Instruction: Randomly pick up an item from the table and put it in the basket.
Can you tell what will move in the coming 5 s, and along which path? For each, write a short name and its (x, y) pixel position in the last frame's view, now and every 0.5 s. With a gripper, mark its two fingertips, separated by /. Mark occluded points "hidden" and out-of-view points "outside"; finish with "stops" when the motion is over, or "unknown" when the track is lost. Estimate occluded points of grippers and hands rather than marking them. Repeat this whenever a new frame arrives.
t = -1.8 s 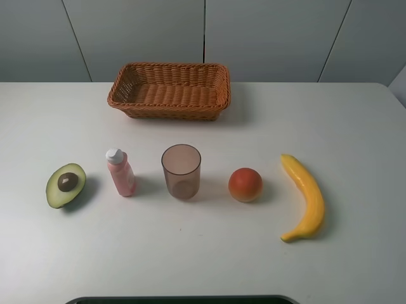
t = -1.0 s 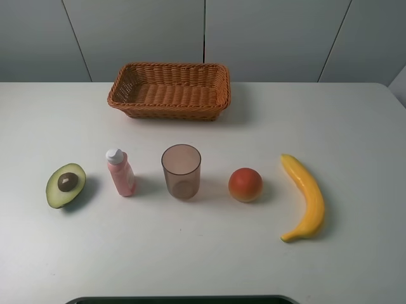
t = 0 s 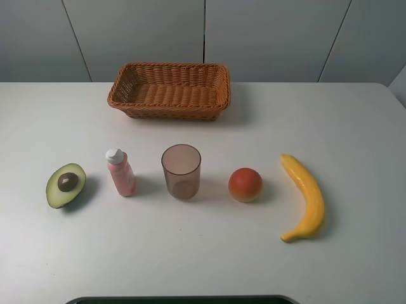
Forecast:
yellow banana: (310, 198) (310, 198) (310, 198) (310, 198) (310, 198) (297, 144) (285, 89) (273, 35) (240, 47) (206, 62) (172, 76)
black robot gripper: outside outside (298, 179)/(341, 164) (293, 187)/(335, 173) (286, 202)/(325, 189) (277, 143)/(310, 132) (269, 84)/(296, 75) (260, 25)/(282, 19) (233, 41)/(245, 34) (205, 60)/(208, 52) (177, 79)/(170, 69)

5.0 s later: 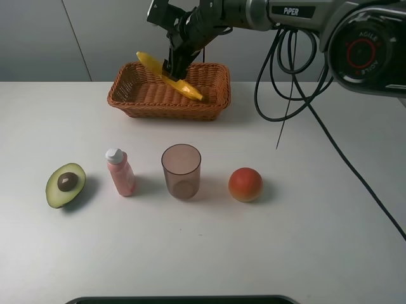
black robot gripper: (174, 80)/(167, 71) (179, 38)/(186, 33) outside outside outside outside outside outside outside outside outside

